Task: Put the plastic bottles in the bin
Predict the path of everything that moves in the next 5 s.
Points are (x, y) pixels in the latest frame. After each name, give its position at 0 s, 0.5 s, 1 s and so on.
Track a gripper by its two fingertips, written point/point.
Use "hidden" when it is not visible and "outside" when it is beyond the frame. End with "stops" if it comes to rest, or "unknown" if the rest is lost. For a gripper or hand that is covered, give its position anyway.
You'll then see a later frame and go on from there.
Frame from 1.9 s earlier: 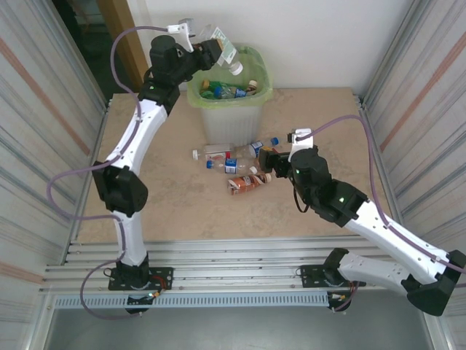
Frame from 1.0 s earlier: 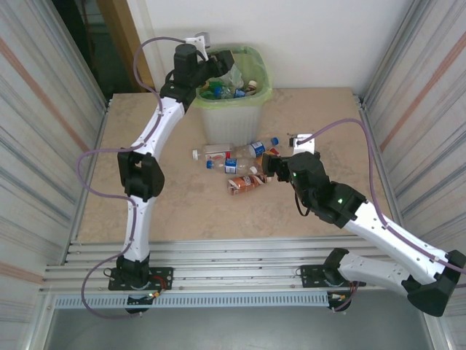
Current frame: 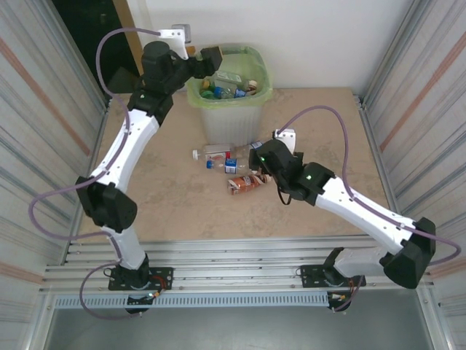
bottle with orange-brown label: (248, 183) (248, 183) (248, 183) (248, 183) (248, 184) (250, 187) (255, 188) (257, 174) (254, 152) (241, 136) (235, 134)
robot's left gripper: (194, 48)/(217, 49) (173, 79)/(200, 82) (153, 113)/(180, 111) (152, 115)/(178, 112) (153, 115)/(179, 112) (153, 115)/(179, 112) (154, 116)/(180, 113) (157, 117)/(182, 114) (181, 105)/(203, 109) (224, 110)/(237, 118) (237, 116)/(241, 119)
robot's right gripper: (258, 152)/(287, 154) (250, 162)/(277, 168) (243, 169)/(269, 176) (237, 173)/(261, 181) (235, 181)/(259, 187) (237, 187)/(258, 193) (246, 193)/(259, 197) (252, 186)/(266, 189) (245, 164)/(260, 163) (233, 149)/(250, 144) (229, 146)/(246, 140)

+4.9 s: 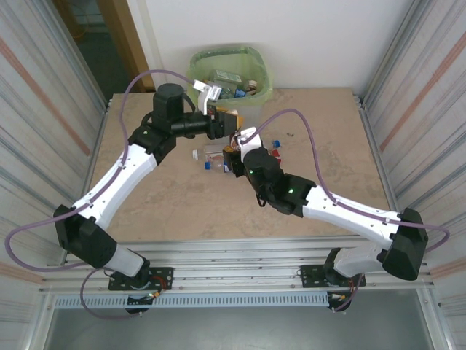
bottle with orange-brown label: (236, 136) (233, 128) (225, 111) (218, 93) (210, 76) (227, 76) (233, 77) stops
robot's left gripper: (236, 116)/(242, 120) (232, 103)/(238, 106) (205, 36)/(213, 40) (199, 43)/(207, 45) (206, 53)/(213, 55) (203, 57)/(220, 61) (200, 58)/(219, 62) (180, 64)/(205, 70) (160, 108)/(187, 111) (154, 115)/(182, 116) (155, 114)/(182, 115)
robot's right gripper: (230, 146)/(246, 141) (223, 147)/(253, 136) (238, 144)/(269, 138) (248, 149)/(278, 147) (255, 148)/(285, 148) (270, 144)/(298, 150) (278, 146)/(304, 156) (270, 152)/(294, 164) (259, 151)/(281, 162) (256, 151)/(277, 162) (259, 154)/(278, 165)

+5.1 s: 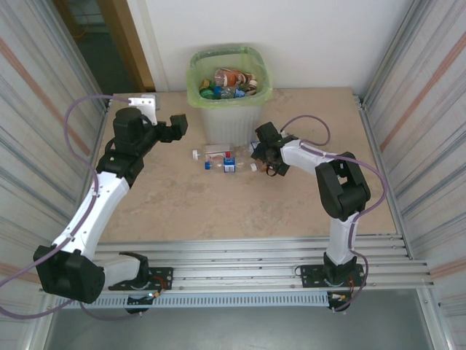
bottle with red and gold label: (267, 162) (274, 165) (277, 166) (277, 130) (274, 99) (263, 84) (252, 70) (251, 76) stops
robot's left gripper: (155, 114)/(182, 115) (155, 115)/(182, 116) (157, 117)/(183, 116) (162, 118)/(187, 117) (163, 121)/(187, 120) (163, 123)/(187, 122) (162, 124)/(187, 124) (163, 126)/(187, 125) (163, 128)/(187, 128) (169, 147)/(191, 142) (192, 169)/(212, 158)
robot's right gripper: (260, 156)/(278, 167) (265, 165)/(280, 173) (268, 170)/(280, 175) (267, 139)/(282, 143) (269, 97)/(284, 102) (256, 68)/(272, 71) (246, 71)/(261, 71) (243, 70)/(264, 69) (241, 69)/(267, 68) (256, 63)/(286, 63) (296, 111)/(324, 119)

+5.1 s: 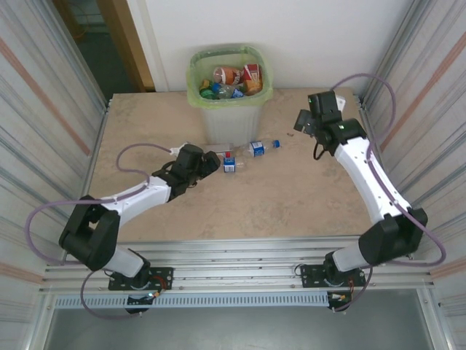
water bottle with blue label: (226, 165) (226, 165) (225, 168) (222, 176) (217, 182) (209, 173) (200, 141) (200, 93) (201, 67) (202, 67) (204, 72)
robot's left gripper: (195, 171)/(214, 160) (205, 174)/(221, 159) (209, 173)/(226, 158) (208, 177)/(222, 167) (208, 180)/(219, 173) (198, 163)/(211, 160) (193, 131)/(207, 132) (190, 63)/(205, 68) (193, 40)/(207, 45) (198, 52)/(213, 57) (192, 49)/(212, 55)
robot's right gripper: (306, 121)/(333, 130) (315, 133)/(341, 146) (308, 135)/(333, 147) (307, 135)/(332, 147) (308, 134)/(333, 147) (309, 134)/(334, 147) (310, 140)/(334, 153) (303, 146)/(327, 159) (293, 151)/(317, 162) (290, 151)/(315, 163) (288, 150)/(313, 161)

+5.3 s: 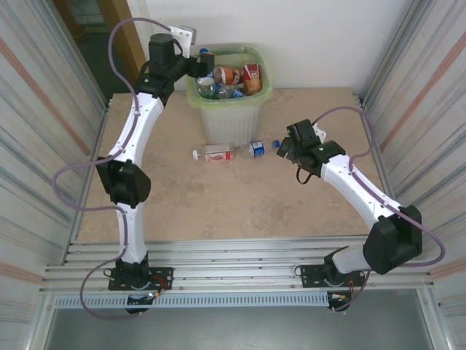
water bottle with blue label: (258, 148) (258, 148) (258, 148) (259, 148) (261, 150) (264, 153) (269, 156) (284, 144) (293, 99) (272, 83) (251, 66)
robot's left gripper: (186, 49)/(210, 56) (167, 61)/(195, 66) (147, 106)/(176, 105) (144, 119)/(172, 116) (144, 119)/(172, 116) (145, 120)/(173, 117) (146, 120)/(174, 117) stops
robot's right gripper: (287, 149)/(311, 161) (275, 144)/(297, 156) (266, 141)/(285, 155) (261, 139)/(279, 154) (260, 143)/(275, 157) (255, 150)/(273, 162) (259, 159)/(271, 167) (278, 147)/(290, 153) (286, 103)/(301, 107) (263, 60)/(278, 61) (239, 63)/(254, 62)

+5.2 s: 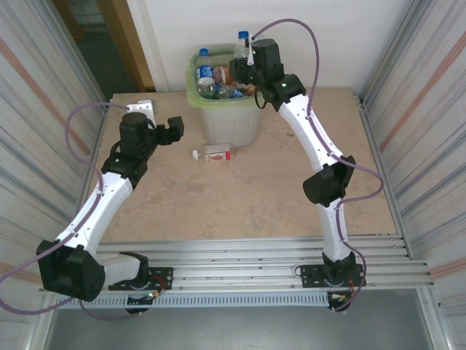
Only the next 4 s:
water bottle with blue label: (242, 60) (240, 76) (240, 81) (240, 81) (240, 82) (240, 82) (242, 81) stops
robot's left gripper: (150, 122)/(177, 119) (151, 123)/(177, 119) (151, 123)/(178, 120) (157, 127)/(183, 124) (173, 136)/(197, 137) (188, 146)/(207, 156) (197, 138)/(214, 150) (205, 144)/(220, 153) (212, 159)/(225, 167)
robot's right gripper: (235, 65)/(250, 64) (231, 71)/(253, 70) (235, 76)/(249, 75) (238, 77)/(254, 76) (242, 64)/(269, 63) (274, 84)/(304, 88) (300, 105)/(328, 115) (305, 112)/(332, 123) (306, 112)/(333, 123)

